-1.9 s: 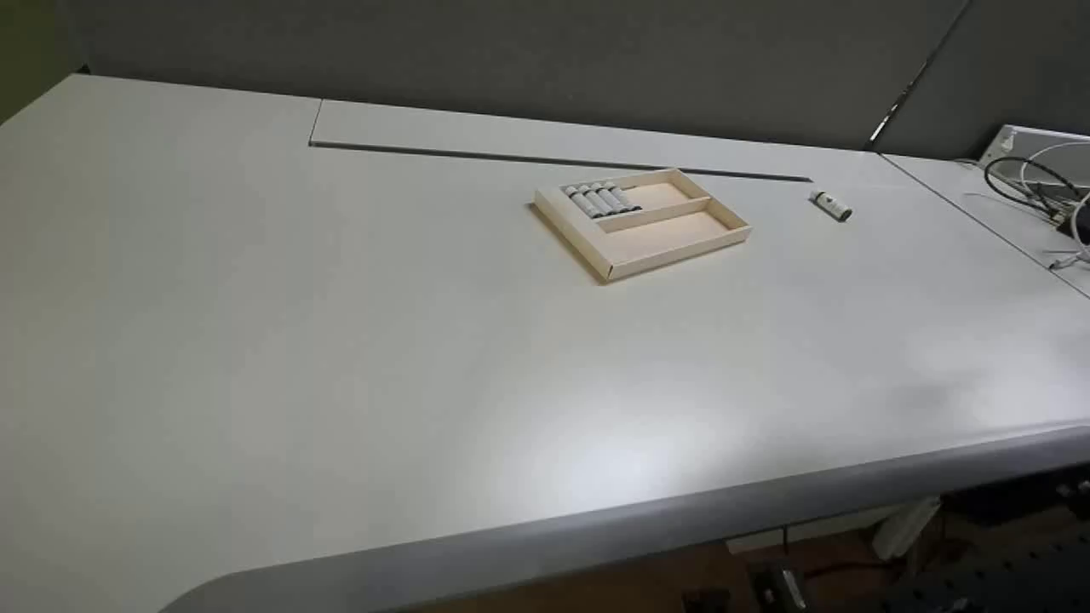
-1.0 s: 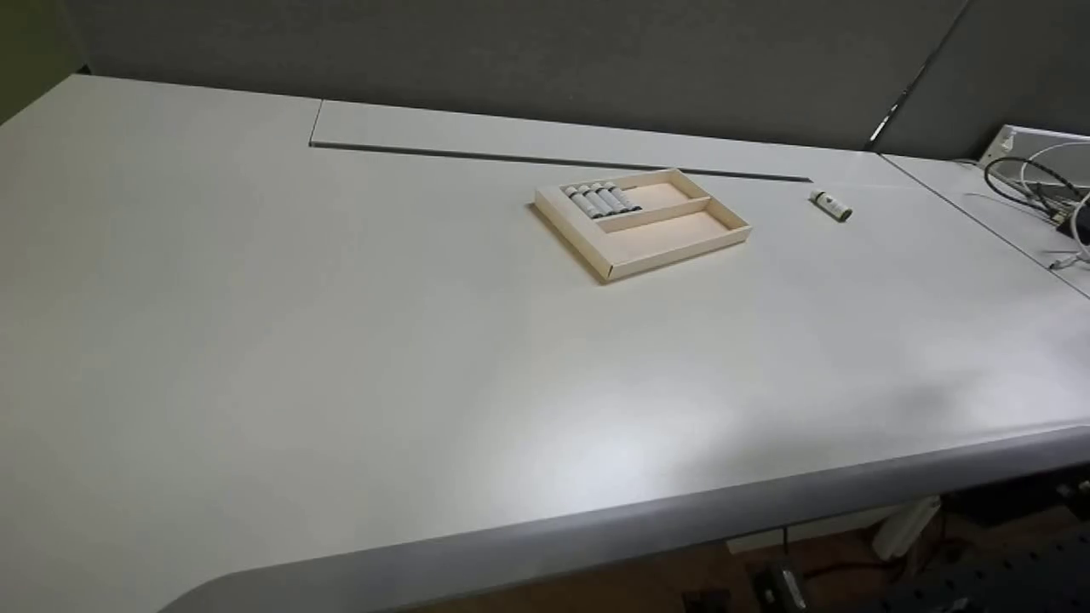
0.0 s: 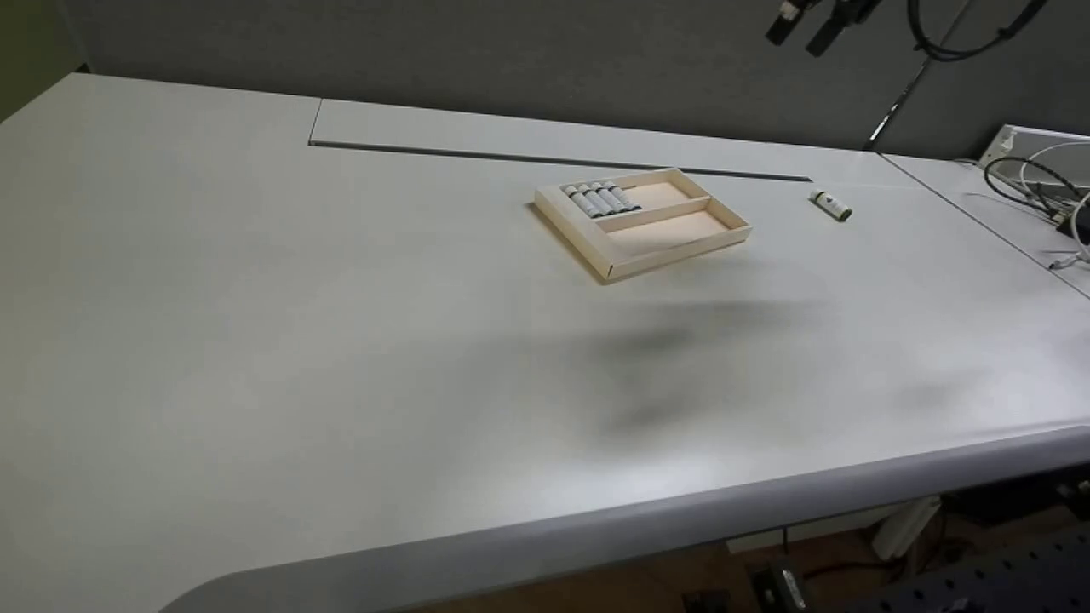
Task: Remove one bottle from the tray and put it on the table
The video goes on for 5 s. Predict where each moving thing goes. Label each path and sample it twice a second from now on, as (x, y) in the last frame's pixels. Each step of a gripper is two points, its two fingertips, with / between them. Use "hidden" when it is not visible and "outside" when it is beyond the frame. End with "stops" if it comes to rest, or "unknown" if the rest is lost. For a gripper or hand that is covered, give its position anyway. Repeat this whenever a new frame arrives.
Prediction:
gripper: (813, 50)/(777, 40) (717, 73)/(682, 73) (718, 72)/(683, 71) (706, 93)/(668, 94) (688, 138)/(650, 141) (667, 151)/(629, 155) (655, 170)/(618, 175) (654, 180)/(618, 184) (655, 189)/(619, 195) (676, 178)/(642, 188) (670, 169)/(636, 178)

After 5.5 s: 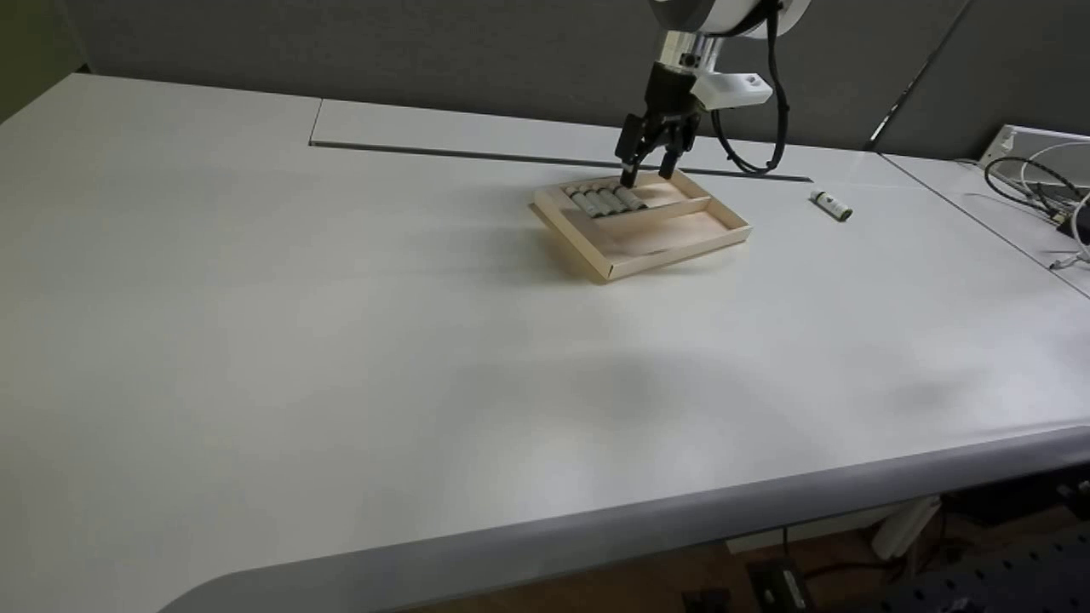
small white bottle: (627, 198) (635, 197) (643, 196) (655, 195) (661, 194) (661, 194) (661, 194) (662, 177) (699, 167) (742, 162) (765, 190)
gripper: (662, 176)/(628, 185) (658, 189)/(623, 198) (652, 189)/(631, 195) (656, 165)/(654, 165) (678, 150)/(665, 152) (677, 172)/(647, 177) (671, 191)/(646, 196) (664, 186)/(654, 188) (696, 130)/(686, 130) (749, 164)/(740, 165) (774, 193)/(765, 193)

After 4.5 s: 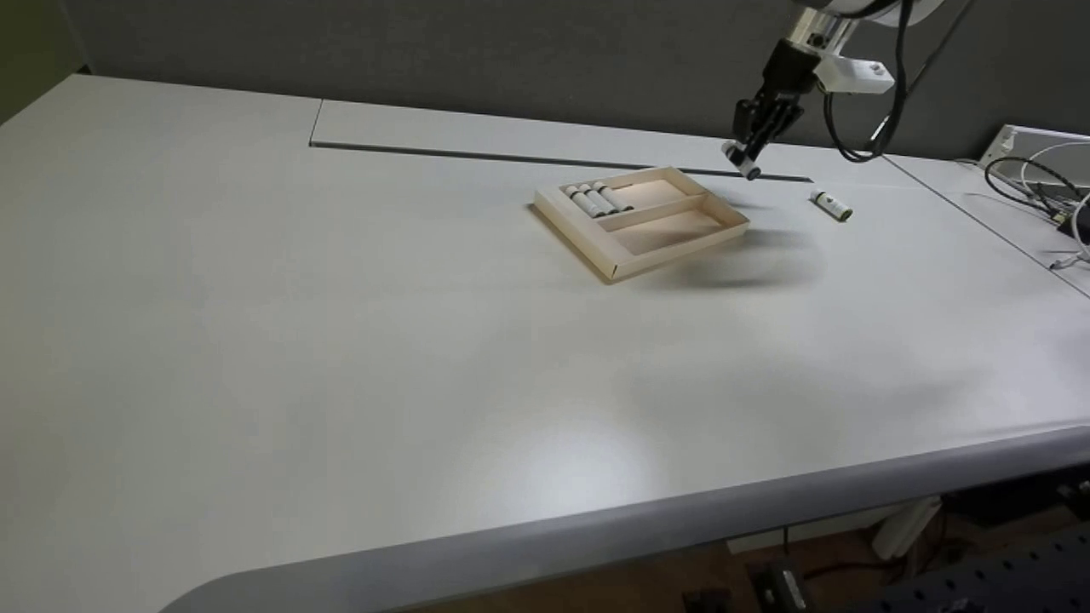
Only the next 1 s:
small white bottle: (741, 160) (764, 188) (767, 208)
gripper: (746, 161)/(736, 162) (774, 191)/(765, 192) (771, 211)/(761, 212)

